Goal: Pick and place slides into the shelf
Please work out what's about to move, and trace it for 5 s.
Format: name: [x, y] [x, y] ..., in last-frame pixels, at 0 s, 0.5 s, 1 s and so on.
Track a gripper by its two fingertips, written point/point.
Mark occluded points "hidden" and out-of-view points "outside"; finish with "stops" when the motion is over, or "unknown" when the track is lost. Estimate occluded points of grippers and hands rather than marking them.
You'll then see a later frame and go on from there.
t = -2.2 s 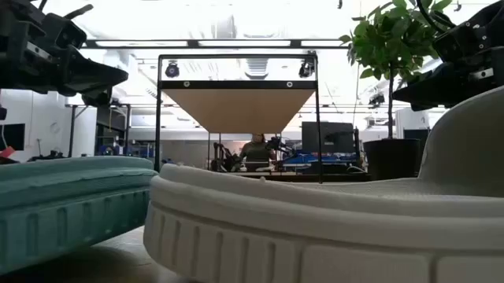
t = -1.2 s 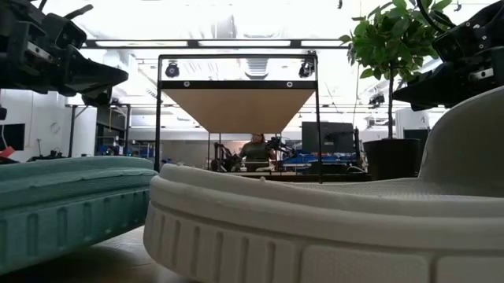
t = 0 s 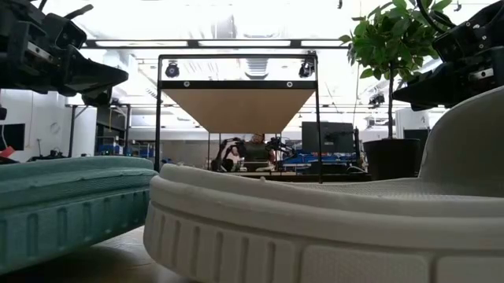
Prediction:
robot's left gripper: [126, 85]/[126, 85] [126, 85]/[126, 85] [126, 85]/[126, 85] [126, 85]/[126, 85] [126, 85]/[126, 85] [126, 85]/[126, 85] [126, 85]/[126, 85] [126, 85]/[126, 85] [129, 63]/[129, 63] [129, 25]/[129, 24] [134, 24]/[124, 14]
robot's right gripper: [392, 97]/[392, 97] [392, 97]/[392, 97] [392, 97]/[392, 97] [392, 97]/[392, 97] [392, 97]/[392, 97] [392, 97]/[392, 97] [392, 97]/[392, 97] [392, 97]/[392, 97] [388, 86]/[388, 86] [388, 35]/[388, 36] outside/[383, 1]

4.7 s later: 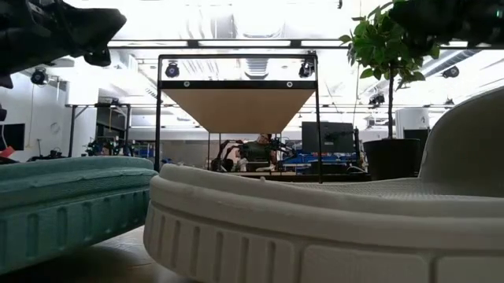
robot's left gripper: [132, 27]/[127, 22] [134, 25]/[124, 13] [131, 15]/[120, 2] [136, 20]/[126, 8] [143, 34]/[134, 24] stops
robot's right gripper: [391, 8]/[387, 13] outside outside outside outside outside outside outside outside outside outside

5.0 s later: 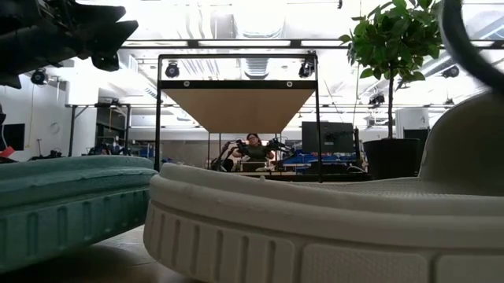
robot's left gripper: [143, 33]/[134, 23] [143, 33]/[134, 23] [143, 33]/[134, 23] outside outside outside outside outside outside outside outside

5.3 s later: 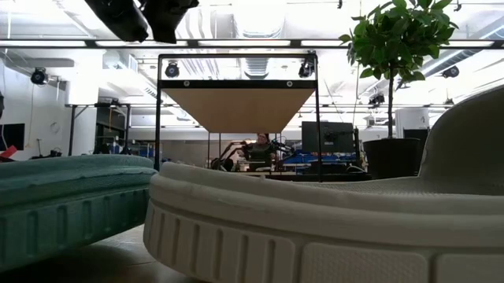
white slide sandal: hidden hidden [246, 2] [243, 22] [240, 43] [240, 64] [238, 78] [236, 89] hidden hidden hidden
robot's left gripper: outside outside outside [215, 31]/[214, 33] [210, 44]/[210, 45] [220, 61]/[220, 62] [212, 78]/[212, 79] [215, 89]/[215, 90] [219, 95]/[218, 97] [219, 99]/[216, 105] [218, 97]/[215, 101]

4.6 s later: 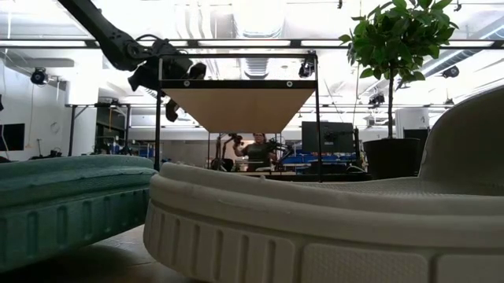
robot's left gripper: [218, 100]/[215, 105] [218, 98]/[215, 101] [216, 96]/[214, 97] [209, 95]/[207, 95] [206, 87]/[204, 87] [207, 79]/[203, 78] [202, 91]/[199, 93] [209, 91]/[206, 96] [208, 100]/[205, 106] [214, 102]/[211, 108] [217, 103]/[217, 103]

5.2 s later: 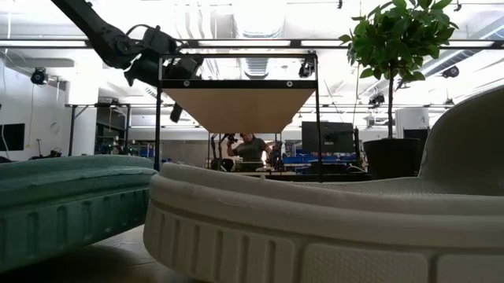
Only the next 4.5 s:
white slide sandal: hidden [240, 110] [241, 110] hidden hidden [238, 113] [234, 113] [228, 113] [225, 114] [224, 115]
robot's left gripper: [218, 100]/[218, 100] [220, 103]/[220, 103] [221, 100]/[221, 101] [222, 98]/[222, 98] [225, 89]/[225, 89] [217, 101]/[216, 101] [210, 102]/[210, 102] [204, 103]/[203, 103] [202, 106]/[201, 107] [199, 107]/[197, 114]

